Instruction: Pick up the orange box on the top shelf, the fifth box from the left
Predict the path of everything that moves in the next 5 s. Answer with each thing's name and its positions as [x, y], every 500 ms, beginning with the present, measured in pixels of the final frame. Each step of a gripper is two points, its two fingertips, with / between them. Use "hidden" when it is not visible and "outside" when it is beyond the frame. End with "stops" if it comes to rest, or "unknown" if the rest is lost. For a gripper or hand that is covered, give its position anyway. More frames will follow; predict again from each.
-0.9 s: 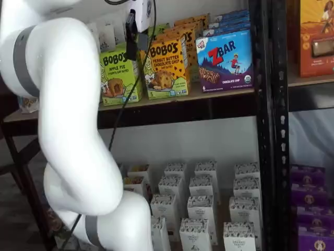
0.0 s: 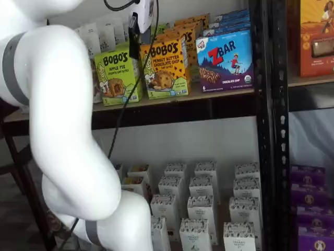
gripper: [136, 56]/[146, 43] [148, 50]/[157, 34] [154, 44]/[162, 27] [161, 45]/[168, 27] [165, 49]/[172, 33] [166, 54]/[173, 41] [168, 60]/[174, 47] [167, 62]/[174, 50] [168, 64]/[174, 52] stops

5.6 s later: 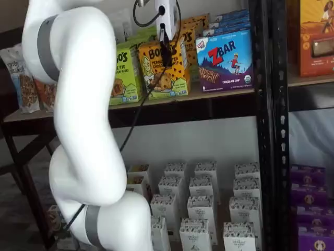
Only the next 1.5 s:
gripper: [169, 63]/[173, 54] [169, 63]/[172, 58] [167, 62]/[170, 57] [162, 61]/[165, 56]

